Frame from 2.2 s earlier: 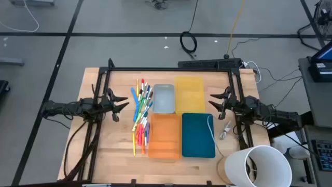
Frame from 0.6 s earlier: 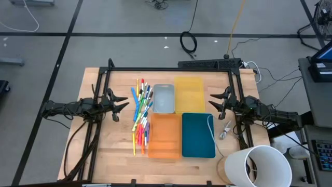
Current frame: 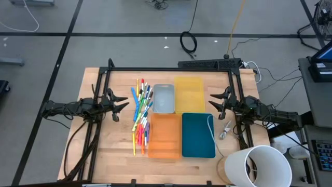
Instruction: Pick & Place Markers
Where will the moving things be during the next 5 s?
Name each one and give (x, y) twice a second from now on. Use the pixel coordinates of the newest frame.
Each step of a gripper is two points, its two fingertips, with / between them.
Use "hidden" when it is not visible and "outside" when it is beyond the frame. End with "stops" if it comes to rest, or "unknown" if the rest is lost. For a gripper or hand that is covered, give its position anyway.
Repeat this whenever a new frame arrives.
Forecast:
robot's left gripper: (128, 98)/(129, 103) (128, 98)/(129, 103) (127, 96)/(127, 100) (129, 100)/(130, 105) (129, 96)/(132, 101) (136, 100)/(141, 106) (132, 105)/(138, 109) (131, 109)/(137, 112) (129, 111)/(136, 114) (131, 113)/(133, 114) (131, 108)/(133, 109)

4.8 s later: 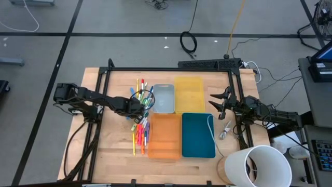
blue marker with white end: (133, 113) (137, 106) (147, 102) (145, 101) (144, 97) (147, 93) (158, 96) (169, 99) stops
robot's left gripper: (132, 111)/(133, 112) (139, 102)/(140, 104) (149, 99)/(149, 101) (149, 102)/(148, 105) (148, 99)/(147, 102) (148, 93)/(148, 96) (154, 96)/(154, 99) (171, 96)/(170, 98) (170, 98)/(169, 101) stops
robot's right gripper: (209, 101)/(210, 96) (209, 101)/(210, 96) (209, 101)/(210, 96) (209, 101)/(210, 96) (209, 100)/(210, 96) (214, 89)/(216, 85) (193, 87)/(196, 83) (173, 94)/(174, 89) (173, 102)/(174, 94) (168, 103)/(170, 94) (166, 102)/(167, 95)

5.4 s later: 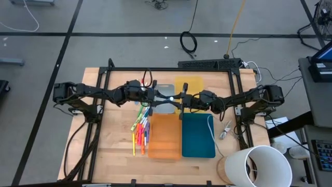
blue marker with white end: (169, 100) (174, 95) (187, 92) (189, 96) (189, 99) (188, 101) (187, 104) stops
robot's left gripper: (169, 98)/(169, 101) (168, 91)/(169, 101) (149, 90)/(152, 100) (143, 90)/(147, 98) (142, 91)/(146, 99) (143, 92)/(146, 100) (138, 96)/(142, 104) (127, 93)/(135, 96) (125, 97)/(133, 99) (136, 96)/(143, 97) (134, 93)/(142, 94)
robot's right gripper: (166, 99)/(166, 98) (172, 93)/(173, 92) (184, 90)/(185, 89) (184, 94)/(185, 91) (186, 91)/(188, 88) (193, 123)/(190, 120) (194, 129)/(191, 125) (193, 128)/(190, 124) (189, 122)/(187, 118) (187, 114)/(185, 110) (186, 114)/(185, 110)

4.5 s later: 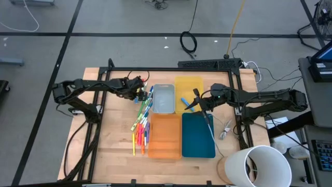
robot's left gripper: (136, 96)/(143, 97) (134, 93)/(142, 94) (134, 95)/(142, 97) (130, 97)/(138, 99) (128, 96)/(136, 99) (126, 95)/(134, 97) (125, 95)/(133, 97) (126, 95)/(135, 96) (125, 97)/(133, 98) (124, 98)/(132, 99) (124, 100)/(132, 101)

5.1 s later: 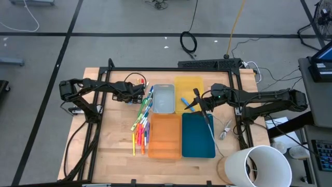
blue marker: (132, 96) (132, 96) (132, 96) (133, 94) (134, 90) (144, 93) (149, 99) (157, 102) (169, 107) stops
robot's left gripper: (124, 100)/(133, 101) (125, 101)/(133, 102) (128, 102)/(131, 102) (129, 101)/(131, 102) (131, 94)/(132, 96) (142, 97)/(143, 99) (150, 101)/(150, 103) (158, 102)/(157, 105) (169, 108)/(168, 111) (169, 108)/(169, 110) (170, 105)/(169, 109)
robot's right gripper: (186, 114)/(185, 110) (186, 114)/(185, 110) (186, 114)/(185, 110) (186, 114)/(185, 110) (186, 114)/(185, 110) (186, 114)/(185, 110) (177, 102)/(177, 98) (170, 105)/(171, 96) (170, 109)/(170, 98) (166, 111)/(166, 101) (166, 107)/(166, 106)

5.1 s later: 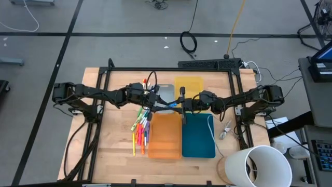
blue marker: (171, 106) (173, 102) (185, 98) (194, 95) (190, 99) (185, 105) stops
robot's left gripper: (170, 105)/(169, 108) (167, 98)/(167, 102) (146, 83)/(150, 91) (138, 83)/(143, 90) (137, 84)/(142, 90) (131, 107)/(135, 113) (129, 120)/(133, 126) (127, 122)/(131, 128) (131, 120)/(136, 126) (129, 119)/(134, 124) (132, 118)/(137, 124)
robot's right gripper: (166, 107)/(166, 106) (166, 103)/(167, 101) (182, 91)/(182, 90) (190, 88)/(191, 86) stops

